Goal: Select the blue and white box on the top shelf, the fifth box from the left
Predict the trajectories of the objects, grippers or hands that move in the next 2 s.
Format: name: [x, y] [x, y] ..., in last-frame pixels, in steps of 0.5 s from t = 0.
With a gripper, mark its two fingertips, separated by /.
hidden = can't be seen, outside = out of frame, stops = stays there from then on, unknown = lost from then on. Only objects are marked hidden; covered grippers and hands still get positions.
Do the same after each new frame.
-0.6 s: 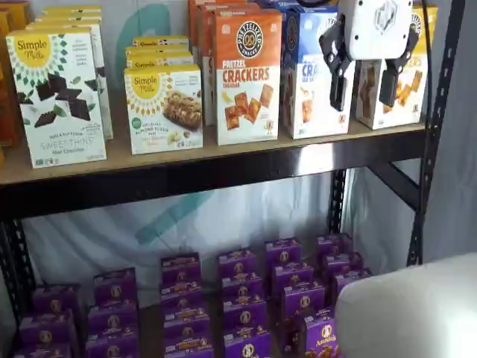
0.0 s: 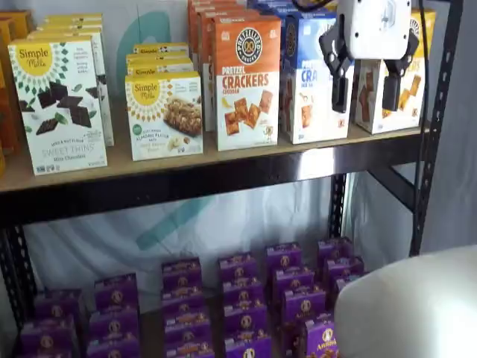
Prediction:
robot gripper: [339, 112]/[390, 110] [335, 110]/[385, 108] [331, 110]/[381, 107] stops

